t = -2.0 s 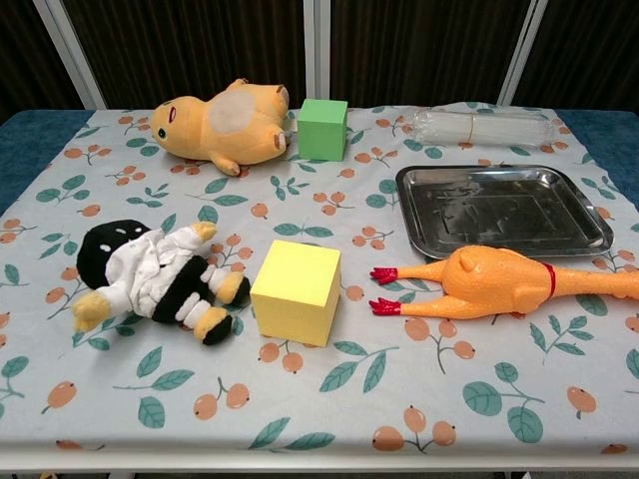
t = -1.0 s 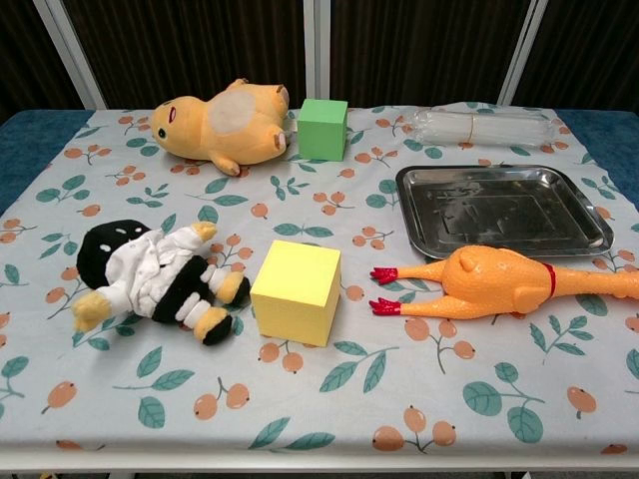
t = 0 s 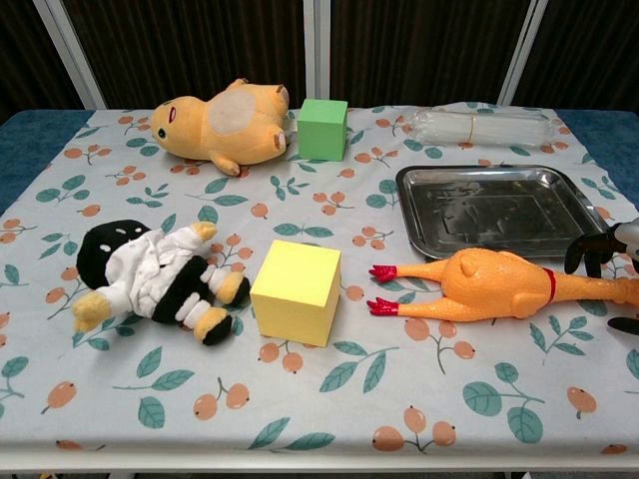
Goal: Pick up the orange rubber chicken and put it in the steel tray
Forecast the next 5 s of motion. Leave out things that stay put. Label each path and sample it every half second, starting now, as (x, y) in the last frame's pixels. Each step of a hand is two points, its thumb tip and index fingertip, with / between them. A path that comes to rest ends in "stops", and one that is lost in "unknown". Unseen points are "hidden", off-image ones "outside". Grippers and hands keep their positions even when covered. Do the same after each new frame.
orange rubber chicken: (524, 286) (523, 285) (517, 270) (522, 183) (436, 128) (361, 114) (328, 113) (311, 110) (302, 109) stops
left robot hand: outside outside outside outside (78, 100)/(150, 22) (166, 98)/(237, 45) (210, 122)/(269, 77) (223, 141)/(261, 85) (232, 142)/(254, 88) (239, 132)/(244, 87) (237, 127)/(233, 86)
right robot hand: (610, 322)/(569, 271) (589, 306)/(562, 271) (579, 284)/(559, 256) (607, 184)/(582, 158) (516, 114)/(499, 87) (433, 92)/(414, 67) (394, 83)/(367, 62) (375, 82)/(347, 62) (365, 81)/(336, 62) (361, 83)/(333, 63) (359, 91)/(331, 70)

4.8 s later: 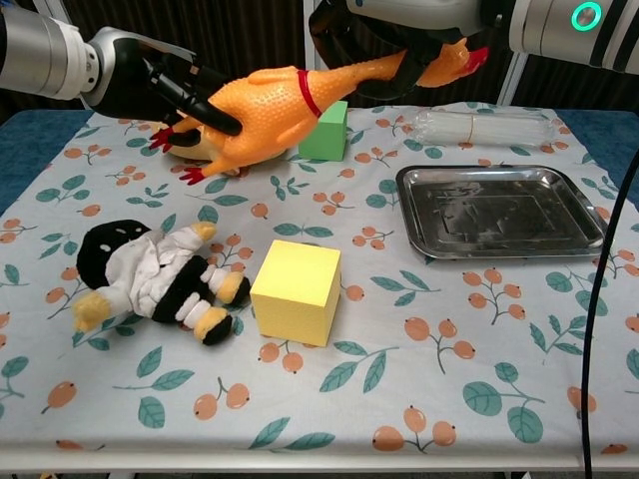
orange rubber chicken: (299, 105) (299, 105) (300, 110) (300, 113) (296, 114) (293, 109) (304, 103) (351, 100) (477, 108) (524, 144) (527, 177)
left robot hand: (239, 129)/(236, 87) (236, 124)/(230, 86) (235, 120)/(256, 82) (239, 130)/(264, 86) (242, 140)/(252, 92) (240, 130)/(238, 89) (227, 123)/(235, 84) (191, 124)/(219, 65) (143, 130)/(169, 59) (134, 136)/(158, 67) (133, 140)/(157, 74)
right robot hand: (359, 88)/(332, 67) (359, 97)/(330, 74) (360, 92)/(333, 70) (358, 89)/(331, 69) (354, 90)/(328, 71) (352, 94)/(326, 73) (366, 88)/(341, 67) (419, 77)/(402, 51) (556, 102)/(553, 71) (596, 152)/(590, 131) (591, 192)/(583, 174)

